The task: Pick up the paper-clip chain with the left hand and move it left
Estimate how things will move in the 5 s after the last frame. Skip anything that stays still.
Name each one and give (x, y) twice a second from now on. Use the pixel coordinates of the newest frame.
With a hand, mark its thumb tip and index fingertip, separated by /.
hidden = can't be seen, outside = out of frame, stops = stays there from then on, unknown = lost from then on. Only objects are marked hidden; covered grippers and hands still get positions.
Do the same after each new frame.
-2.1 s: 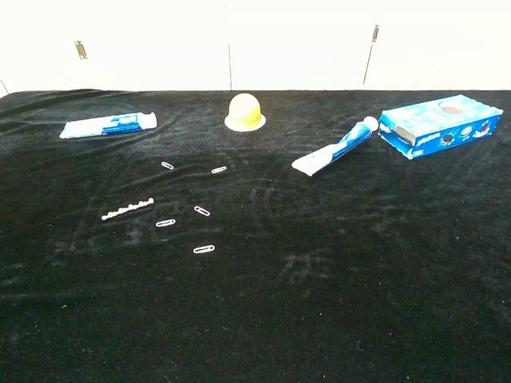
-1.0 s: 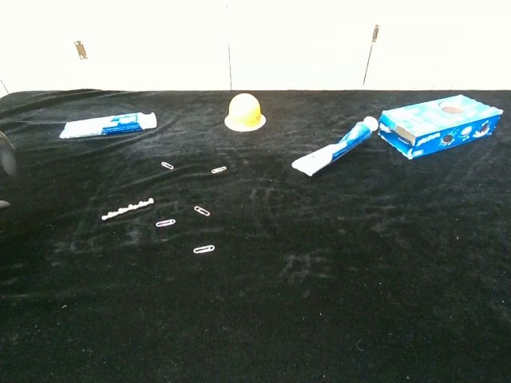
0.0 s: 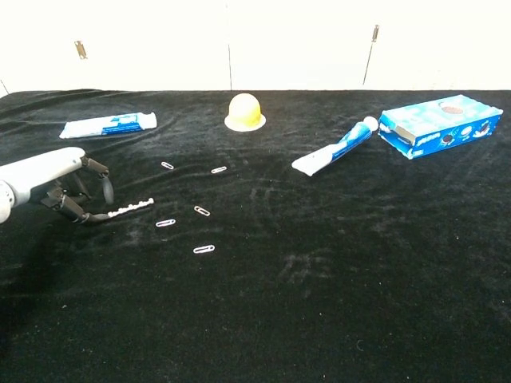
silver magnetic bead chain: (128, 209) (128, 209) (129, 210) (130, 212) (128, 213) (125, 212) (112, 202) (89, 179) (90, 169) (116, 184) (150, 212)
left hand: (109, 215)/(110, 204) (116, 213)/(117, 206) (119, 215)/(119, 209) (119, 219)/(119, 212) (118, 221)/(117, 214) (117, 221)/(113, 214) (107, 209)/(101, 203) (89, 182)/(83, 176) (90, 169)/(84, 163) (116, 184)/(110, 179) (149, 215)/(144, 208)

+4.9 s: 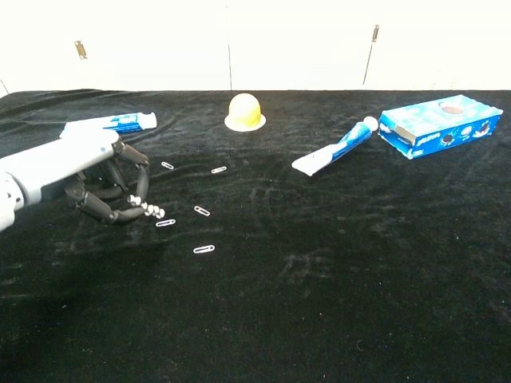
silver magnetic bead chain: (146, 207) (165, 235) (180, 239) (183, 231) (168, 207) (154, 203) (154, 213) (172, 190) (204, 199) (196, 199) (182, 190)
metal paper clip: (204, 249) (204, 249) (204, 249) (202, 234) (186, 206) (172, 203) (172, 213) (189, 190) (220, 199) (212, 201) (202, 190)
metal paper clip: (165, 223) (165, 223) (165, 223) (165, 223) (165, 223) (165, 223) (163, 223) (182, 201) (212, 209) (203, 208) (192, 198)
metal paper clip: (202, 211) (202, 211) (202, 211) (202, 211) (202, 211) (202, 211) (202, 211) (202, 211) (202, 211) (198, 209) (195, 198)
left hand: (145, 209)/(140, 203) (164, 238)/(159, 231) (180, 243)/(175, 236) (182, 236)/(177, 228) (167, 210)/(162, 203) (155, 206)/(149, 200) (154, 215)/(148, 209) (172, 191)/(165, 185) (204, 201)/(200, 195) (196, 202)/(192, 196) (182, 192)/(177, 187)

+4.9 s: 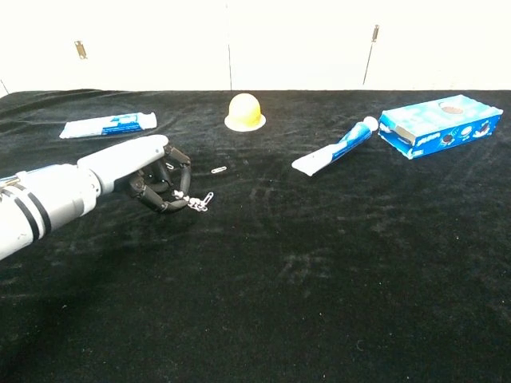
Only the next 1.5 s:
silver magnetic bead chain: (188, 199) (160, 152) (85, 160) (75, 193)
metal paper clip: (207, 199) (180, 152) (109, 158) (104, 193)
metal paper clip: (197, 207) (173, 162) (102, 168) (103, 197)
metal paper clip: (200, 207) (176, 161) (101, 165) (98, 199)
left hand: (188, 201)/(183, 196) (159, 155)/(153, 148) (85, 161)/(76, 156) (70, 173)/(75, 106)

